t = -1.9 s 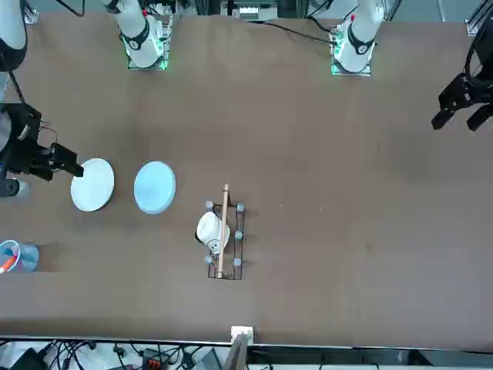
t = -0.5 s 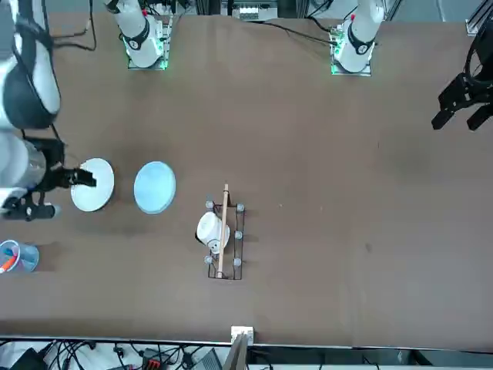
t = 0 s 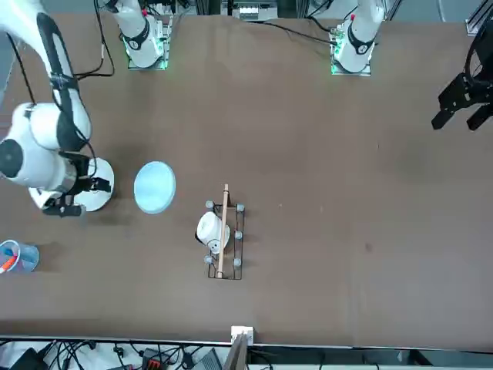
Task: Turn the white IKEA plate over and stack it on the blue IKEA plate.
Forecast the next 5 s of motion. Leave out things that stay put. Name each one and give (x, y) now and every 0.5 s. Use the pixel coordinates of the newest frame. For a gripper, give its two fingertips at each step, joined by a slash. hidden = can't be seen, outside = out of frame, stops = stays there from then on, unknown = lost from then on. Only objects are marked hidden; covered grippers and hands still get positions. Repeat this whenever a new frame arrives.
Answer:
white plate: (92, 184) (92, 184) (92, 184) (92, 184) (89, 185) (83, 187) (79, 188) (111, 177) (134, 168) (146, 166) (160, 170)
left gripper: (110, 189)/(107, 183) (118, 183)/(109, 181) (122, 183)/(111, 180) (118, 182)/(112, 180) (114, 183)/(110, 181) (108, 184)/(105, 182) (104, 180)/(101, 178) (127, 165)/(123, 163) (138, 151)/(137, 151) (140, 145)/(142, 148) (149, 144)/(150, 148)

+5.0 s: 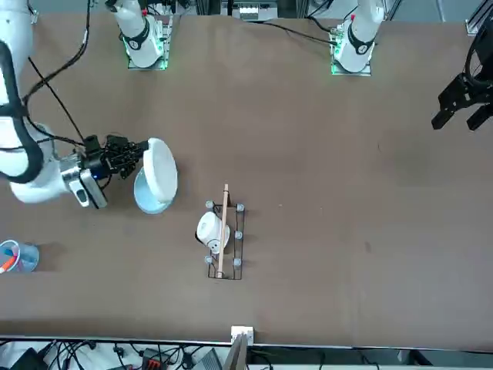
white plate: (160, 170) (164, 169) (167, 171) (169, 174) (161, 177) (153, 180) (150, 187) (153, 197) stops
left gripper: (149, 144)/(150, 148) (153, 143)/(154, 147) (156, 145)/(157, 149) (159, 147)/(159, 152) (149, 151)/(151, 155) (140, 154)/(142, 159) (131, 156)/(132, 173) (113, 160)/(116, 185) (97, 171)/(96, 195) (104, 184)/(98, 190) (124, 197)/(119, 193)

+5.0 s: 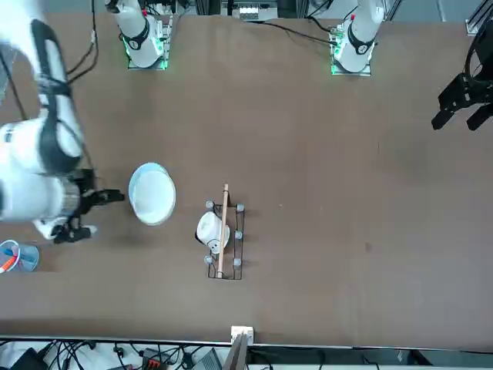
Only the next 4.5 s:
white plate: (153, 197) (153, 197) (153, 197) (153, 197) (153, 197) (152, 195) (150, 191) stops
left gripper: (124, 197)/(119, 193) (153, 192)/(146, 188) (149, 184)/(143, 181) (148, 183)/(141, 180) (146, 185)/(139, 181) (144, 182)/(137, 179) (141, 179)/(135, 176) (139, 177)/(133, 174) (134, 178)/(127, 176) (116, 170)/(109, 166)

